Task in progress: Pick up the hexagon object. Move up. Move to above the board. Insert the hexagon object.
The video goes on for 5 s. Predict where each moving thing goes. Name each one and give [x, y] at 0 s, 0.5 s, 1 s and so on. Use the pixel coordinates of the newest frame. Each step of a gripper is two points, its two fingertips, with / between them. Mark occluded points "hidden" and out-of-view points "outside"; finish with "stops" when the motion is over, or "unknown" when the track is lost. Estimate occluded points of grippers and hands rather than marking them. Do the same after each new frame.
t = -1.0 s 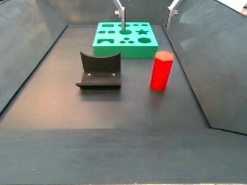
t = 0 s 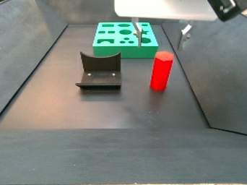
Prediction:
red hexagonal peg: [161, 71] [161, 71] [160, 70] [158, 69] [159, 65] [160, 57] [167, 37] [173, 17] [179, 1] hidden hidden
gripper: [142, 46]/[175, 48] [146, 56]/[177, 61] [149, 72]/[166, 75] [150, 70]/[163, 73] [151, 70]/[163, 73] [152, 60]/[165, 63] [155, 44]/[170, 47] [163, 18]/[179, 21] outside outside outside

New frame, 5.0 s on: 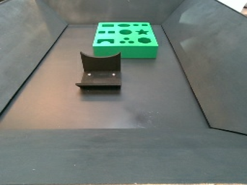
red hexagonal peg: hidden hidden hidden hidden [138, 2] [141, 7] [144, 16] [145, 22] [147, 25] [147, 26] [147, 29]
gripper: outside outside outside outside outside [135, 10]/[146, 10] [138, 18]/[149, 18] [139, 26]/[149, 26] [141, 28]/[151, 28] [141, 28]/[151, 28] [140, 31]/[150, 31]

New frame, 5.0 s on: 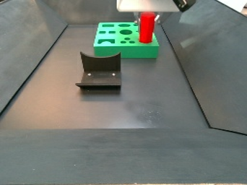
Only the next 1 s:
red hexagonal peg: [147, 29] [146, 34] [147, 34]
gripper: [140, 31]/[150, 31] [140, 36]/[150, 36] [141, 36]/[151, 35]

